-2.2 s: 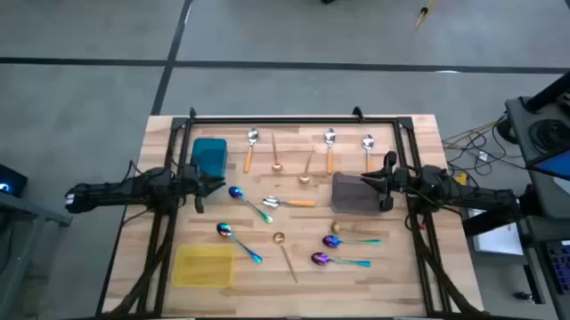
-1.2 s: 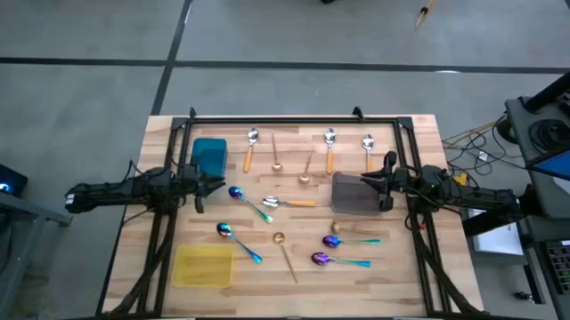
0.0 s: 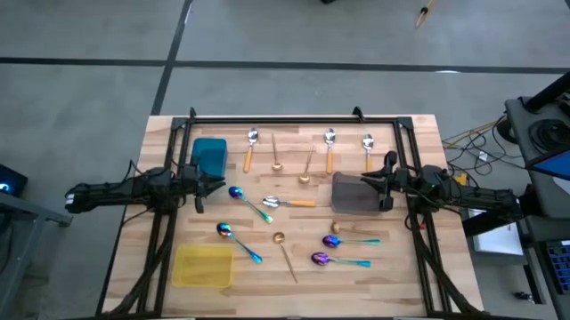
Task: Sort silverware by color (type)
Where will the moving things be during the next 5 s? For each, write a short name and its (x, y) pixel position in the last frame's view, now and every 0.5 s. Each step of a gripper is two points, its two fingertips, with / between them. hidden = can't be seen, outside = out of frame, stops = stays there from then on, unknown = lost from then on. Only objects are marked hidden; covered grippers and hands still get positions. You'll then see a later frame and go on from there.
robot's left gripper: (226, 180)/(226, 182) (221, 167)/(222, 170) (212, 154)/(212, 156) (209, 142)/(211, 144) (213, 139)/(215, 141) (224, 144)/(226, 147) (231, 140)/(233, 143) (226, 130)/(228, 132) (226, 127)/(228, 130) (227, 127)/(230, 129) (224, 121)/(227, 123)
robot's right gripper: (358, 180)/(358, 178) (362, 169)/(362, 167) (352, 167)/(352, 165) (337, 159)/(338, 157) (319, 145)/(320, 144) (303, 138)/(304, 137) (286, 137)/(287, 135) (275, 140)/(276, 138) stops

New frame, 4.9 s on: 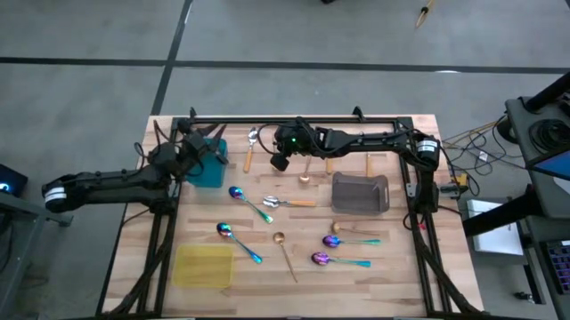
robot's right gripper: (274, 142)/(275, 140) (274, 142)/(275, 140) (270, 137)/(272, 136) (277, 143)/(279, 142) (302, 151)/(304, 150) (301, 154)/(301, 152) (292, 156)/(292, 154) (307, 159)/(305, 157) (310, 164)/(306, 159) (309, 167)/(304, 163) (307, 169)/(304, 167)

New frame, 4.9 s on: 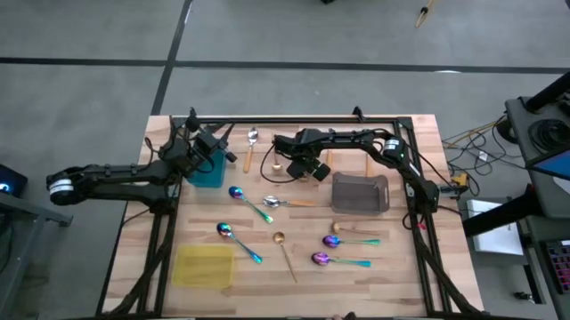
small gold spoon: (307, 167) (305, 164) (292, 159) hidden hidden hidden hidden (352, 194) stops
robot's right gripper: (307, 169)/(304, 166) (303, 166)/(303, 166) (295, 159)/(295, 158) (300, 159)/(299, 159) (311, 168)/(311, 168) (339, 177)/(339, 177) (356, 188)/(356, 188) (356, 191)/(356, 190) (353, 193)/(353, 192) stops

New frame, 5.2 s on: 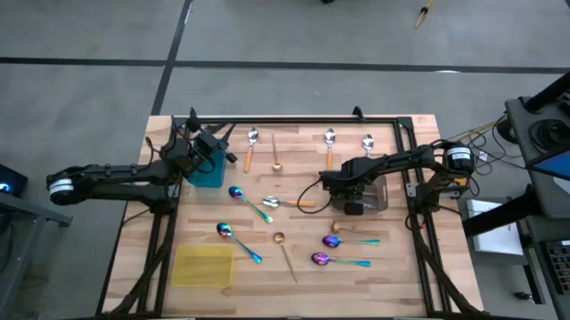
robot's left gripper: (233, 120)/(236, 122) (233, 120)/(236, 122) (234, 123)/(237, 125) (238, 127)/(240, 130) (246, 136)/(248, 138) (249, 146)/(251, 148) (251, 143)/(253, 145) (249, 143)/(254, 147) (249, 143)/(254, 147) (247, 146)/(255, 152) (250, 148)/(255, 152)
robot's right gripper: (351, 193)/(351, 193) (351, 195)/(351, 190) (340, 190)/(341, 184) (331, 173)/(331, 169) (324, 160)/(324, 158) (331, 158)/(332, 156) stops

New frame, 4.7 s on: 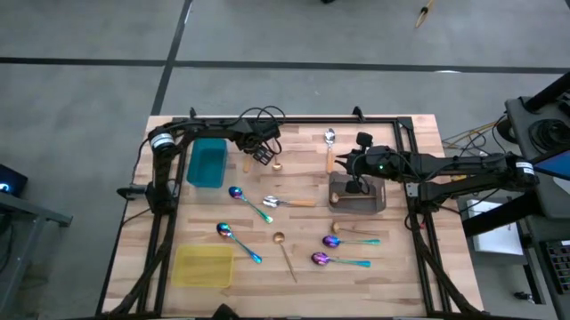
robot's left gripper: (248, 146)/(255, 152) (252, 149)/(255, 152) (252, 148)/(256, 152) (255, 148)/(256, 149) (256, 145)/(257, 145) (256, 137)/(257, 137) (257, 143)/(259, 144) (253, 144)/(261, 148) (251, 146)/(259, 151) (247, 147)/(254, 152) (247, 148)/(254, 153)

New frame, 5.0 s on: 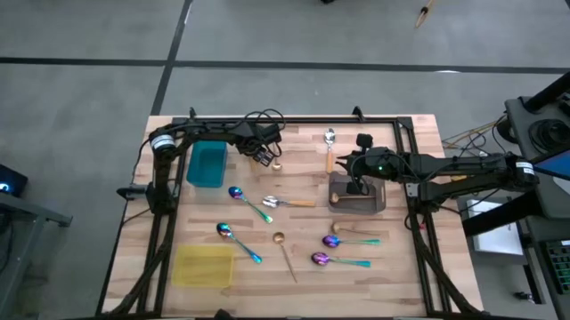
silver spoon with wooden handle: (253, 148) (253, 148) (252, 151) (251, 152) (251, 152) (251, 152) (252, 152) (260, 154) (278, 163) (287, 166) (290, 167)
robot's left gripper: (247, 148)/(254, 153) (251, 150)/(251, 151) (254, 150)/(254, 150) (261, 150)/(261, 150) (251, 143)/(253, 144) (249, 142)/(256, 146) (251, 145)/(256, 148) (253, 146)/(254, 146) (284, 153)/(284, 153) (290, 172)/(290, 172) (294, 165)/(294, 165)
robot's right gripper: (336, 161)/(336, 159) (336, 162)/(336, 160) (336, 162)/(336, 160) (337, 163)/(337, 160) (341, 155)/(342, 153) (341, 157)/(341, 155) (341, 157)/(341, 155) (341, 157)/(341, 155) (329, 164)/(329, 162) (321, 168)/(321, 165) (305, 166)/(305, 155)

